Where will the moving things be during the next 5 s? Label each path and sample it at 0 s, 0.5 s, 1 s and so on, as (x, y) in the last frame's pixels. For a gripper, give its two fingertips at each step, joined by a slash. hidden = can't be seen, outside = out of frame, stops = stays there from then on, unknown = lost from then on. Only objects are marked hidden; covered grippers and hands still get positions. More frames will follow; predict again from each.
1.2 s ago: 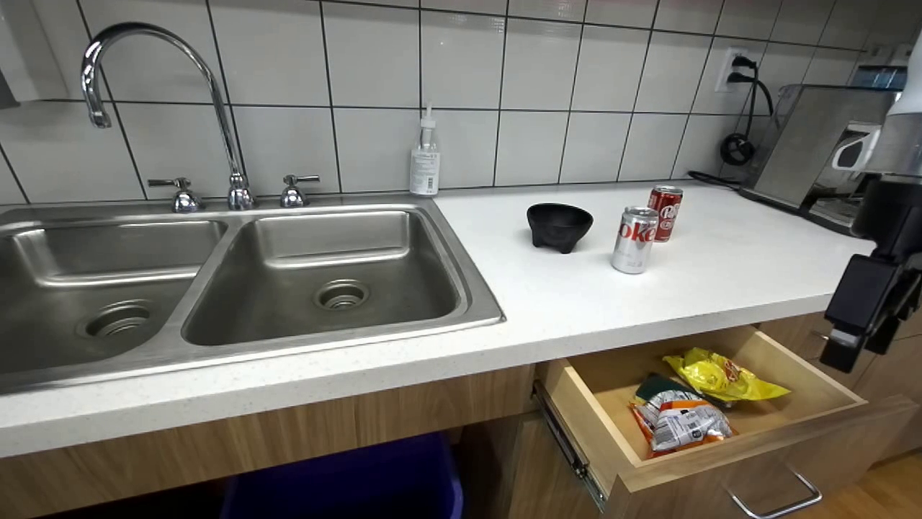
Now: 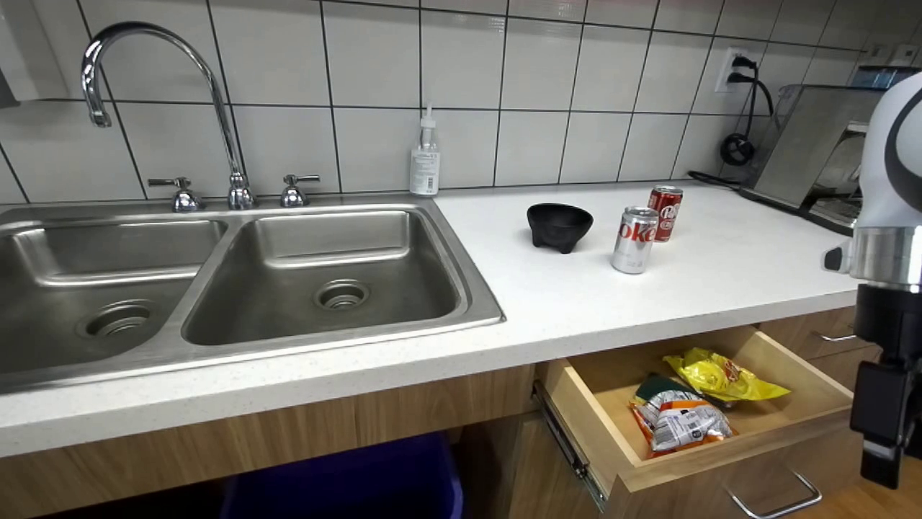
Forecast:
wooden drawer with metal handle: (723, 427) (723, 426) (722, 426) (721, 425) (712, 418) (705, 413) (700, 409) (695, 406) (689, 401) (684, 397) (674, 390)
yellow chip bag: (723, 376) (723, 376) (722, 375) (721, 374) (711, 367) (705, 361) (700, 358) (697, 355) (690, 350) (685, 347) (677, 340)
silver and orange snack bag: (680, 418) (679, 418) (679, 417) (678, 416) (668, 407) (662, 400) (657, 395) (655, 391) (650, 385) (644, 379) (635, 369)
gripper: (908, 454)/(882, 481) (901, 493)/outside (860, 486)/outside (837, 480)/(805, 515) (810, 462)/(772, 490) (797, 444)/(757, 468) (793, 432)/(751, 454) (786, 422)/(742, 441) (777, 409)/(734, 427) (772, 400)/(729, 417) (761, 384)/(717, 398)

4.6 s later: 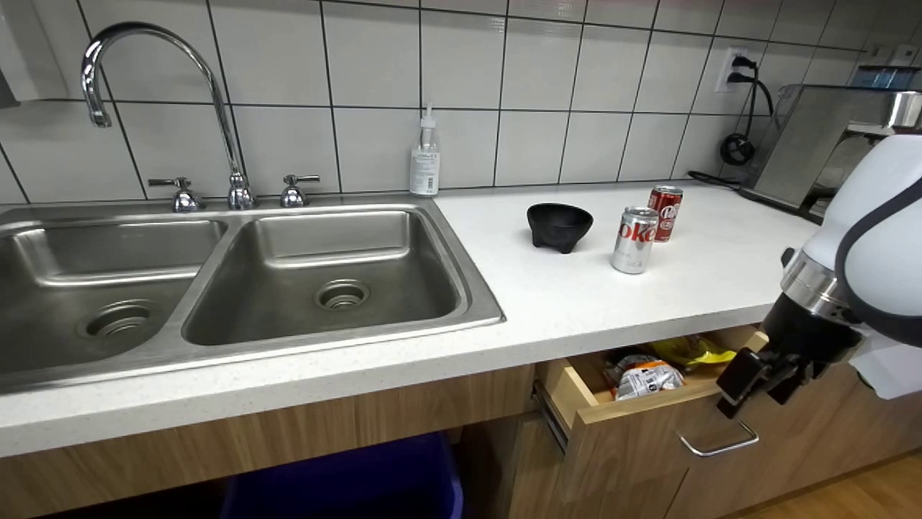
wooden drawer with metal handle: (683, 396) (672, 389) (661, 382) stops
silver and orange snack bag: (643, 378) (633, 367) (624, 358) stops
gripper: (770, 397)/(727, 414) (757, 380)/(714, 394) (741, 363)/(699, 375) (734, 357)/(692, 368) (731, 359)/(689, 369) (750, 372)/(707, 383) (770, 357)/(723, 368) (792, 328)/(739, 336) (816, 318)/(760, 324) (829, 313)/(774, 319) (829, 313)/(774, 319)

